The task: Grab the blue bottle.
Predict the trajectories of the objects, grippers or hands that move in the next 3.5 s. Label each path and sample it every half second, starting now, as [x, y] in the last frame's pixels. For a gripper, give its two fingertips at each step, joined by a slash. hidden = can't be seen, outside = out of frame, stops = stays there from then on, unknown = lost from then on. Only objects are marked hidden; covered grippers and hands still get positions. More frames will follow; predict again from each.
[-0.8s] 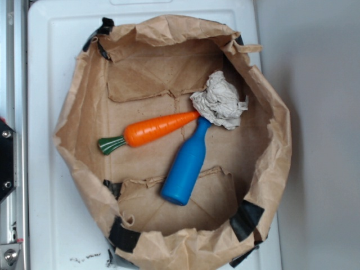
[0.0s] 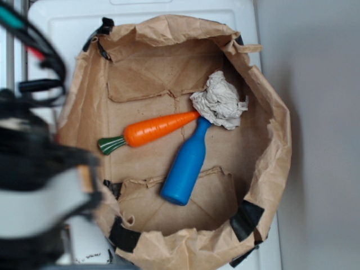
blue plastic bottle: [186, 164] [186, 164] [186, 164] [186, 164] [186, 164] [186, 164] [173, 153] [140, 125]
black robot gripper: outside outside [168, 224]/[164, 129] [200, 182]/[165, 104] [226, 182]/[180, 117] [213, 179]/[174, 138] [191, 167]/[158, 140] [157, 142]/[128, 113]

